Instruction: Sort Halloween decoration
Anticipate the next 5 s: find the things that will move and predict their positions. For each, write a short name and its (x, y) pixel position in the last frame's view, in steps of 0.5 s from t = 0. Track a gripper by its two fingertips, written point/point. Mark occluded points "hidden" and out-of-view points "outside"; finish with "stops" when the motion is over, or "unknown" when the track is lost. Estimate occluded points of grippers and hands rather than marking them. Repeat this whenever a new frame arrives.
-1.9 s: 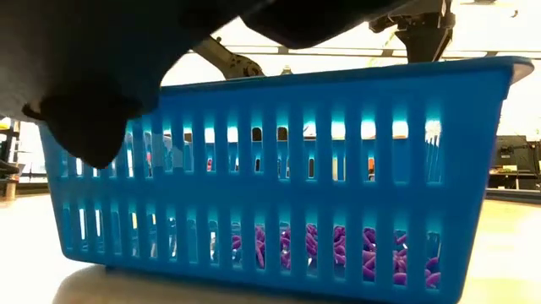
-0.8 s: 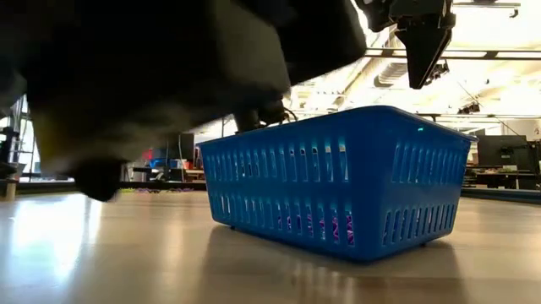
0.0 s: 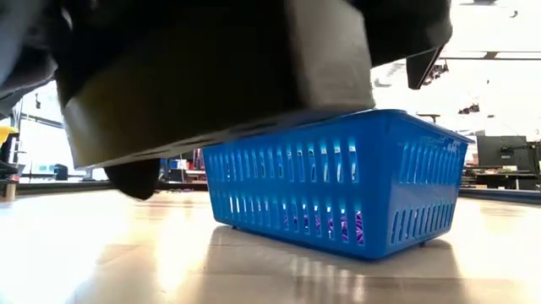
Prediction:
left gripper: (258, 187)/(266, 187) (259, 187)/(268, 187) (260, 187)/(269, 187) (261, 187)/(269, 187) (262, 187)/(270, 187) (264, 187)/(272, 187) (266, 187)/(275, 187) (264, 187)/(272, 187) (257, 187)/(265, 187) (247, 170)/(254, 170) (229, 145)/(236, 144)
right gripper: (410, 89)/(418, 89) (410, 89)/(418, 89) (410, 89)/(418, 89) (410, 89)/(418, 89) (410, 89)/(418, 89) (410, 89)/(418, 89) (412, 90)/(419, 90) (413, 90)/(421, 90) (414, 89)/(422, 89) (416, 88)/(423, 88) (399, 99)/(407, 99)

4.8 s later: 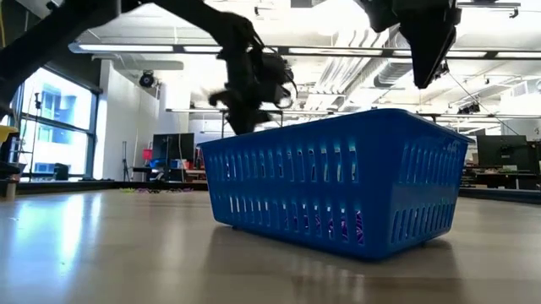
left gripper: (243, 145)/(249, 145) (210, 143)/(215, 142) (177, 142)/(181, 140) (162, 144)/(166, 141) (166, 143)/(170, 141) stops
right gripper: (418, 88)/(425, 88) (371, 115)/(380, 115) (325, 143)/(336, 143) (289, 169)/(301, 171) (296, 176)/(308, 178) (302, 182)/(314, 184) (301, 184)/(313, 185) (301, 184)/(313, 186) (299, 183)/(311, 184) (299, 185)/(311, 187) (298, 188)/(309, 190)

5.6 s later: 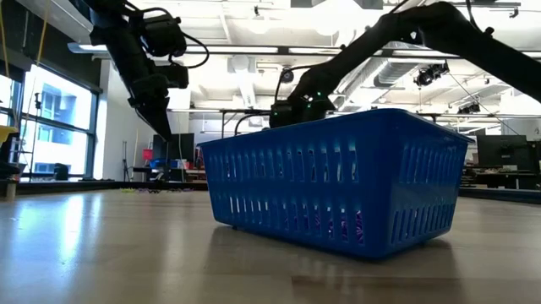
right gripper: (308, 193)/(316, 193) (313, 183)/(321, 183) (313, 174)/(324, 174) (308, 178)/(318, 178) (310, 189)/(317, 189) (312, 192)/(316, 192) (308, 161)/(312, 161) (306, 111)/(311, 111) (311, 110)/(318, 110) (322, 157)/(331, 157) (329, 157)/(339, 157)

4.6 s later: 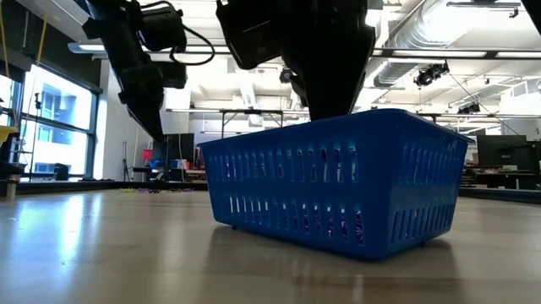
blue plastic basket: (334, 183) (334, 183) (337, 183) (349, 184) (402, 187) (321, 169) (279, 153) (270, 151) stops
left gripper: (161, 144)/(164, 141) (160, 144)/(163, 141) (159, 144)/(162, 141) (159, 144)/(162, 141) (159, 144)/(162, 141) (159, 144)/(162, 141) (159, 144)/(162, 141) (158, 144)/(162, 141) (157, 144)/(162, 141) (155, 147)/(162, 145) (153, 151)/(161, 149)
right gripper: (324, 164)/(333, 164) (330, 155)/(341, 155) (335, 153)/(346, 153) (335, 171)/(343, 169) (324, 172)/(332, 171) (290, 139)/(297, 137) (269, 113)/(277, 111) (304, 110)/(312, 108) (353, 111)/(362, 110) (339, 116)/(346, 113) (324, 120)/(331, 116)

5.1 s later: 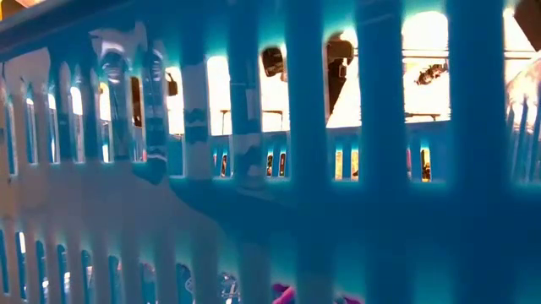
left gripper: (152, 152)/(161, 150) (156, 173)/(166, 171) (157, 179)/(167, 177) (158, 185)/(168, 183) (159, 189)/(169, 188) (159, 191)/(167, 189) (159, 186)/(166, 184) (159, 183)/(166, 182) (158, 185)/(165, 183) (154, 173)/(161, 171) (154, 173)/(161, 171)
right gripper: (321, 121)/(328, 117) (319, 127)/(325, 123) (320, 130)/(326, 127) (323, 137)/(330, 133) (325, 142)/(332, 139) stops

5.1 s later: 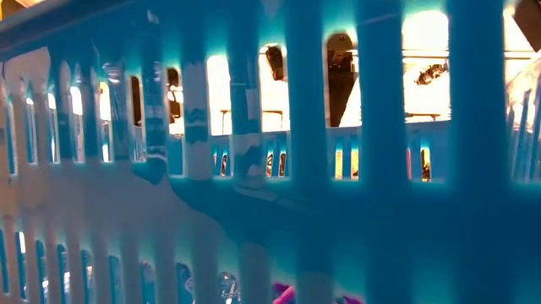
left gripper: (154, 173)/(161, 171) (157, 186)/(164, 184) (157, 189)/(164, 187) (159, 191)/(164, 189) (159, 191)/(162, 189) (122, 162)/(126, 160) (67, 99)/(71, 97) (44, 78)/(49, 76) (34, 74)/(38, 73) (36, 92)/(42, 90) (46, 122)/(53, 121)
right gripper: (325, 142)/(332, 139) (325, 142)/(332, 139) (322, 138)/(329, 134) (320, 135)/(327, 132) (320, 135)/(327, 132) (319, 132)/(326, 129) (316, 126)/(323, 123) (312, 119)/(319, 116) (303, 116)/(310, 112) (273, 124)/(280, 121) (260, 118)/(266, 115)

